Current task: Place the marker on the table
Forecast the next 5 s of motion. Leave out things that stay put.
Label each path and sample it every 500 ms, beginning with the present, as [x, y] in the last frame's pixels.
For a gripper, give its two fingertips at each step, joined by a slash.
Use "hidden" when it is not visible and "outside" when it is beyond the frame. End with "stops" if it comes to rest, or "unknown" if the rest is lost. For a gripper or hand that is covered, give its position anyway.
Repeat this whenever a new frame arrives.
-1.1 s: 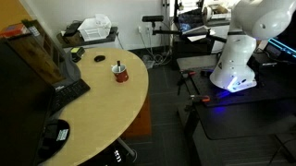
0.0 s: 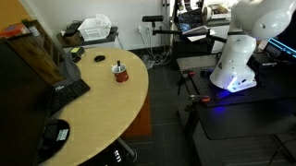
gripper: outside outside outside [148, 6]/[149, 16] [129, 35]/[137, 45] [126, 47]/[139, 52] [124, 47]/[139, 50] [123, 50]/[139, 52] [121, 62]/[136, 60] [117, 66]/[131, 64] [115, 64]/[126, 63]

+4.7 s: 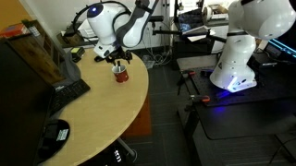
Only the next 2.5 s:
black and white marker: [120, 70] [120, 70] [120, 70] [119, 70] [116, 67] [112, 62]
gripper: [115, 65]/[128, 63] [115, 66]/[125, 64] [114, 69]/[123, 67] [115, 70]/[122, 69] [115, 66]/[118, 65] [108, 51]/[110, 50]

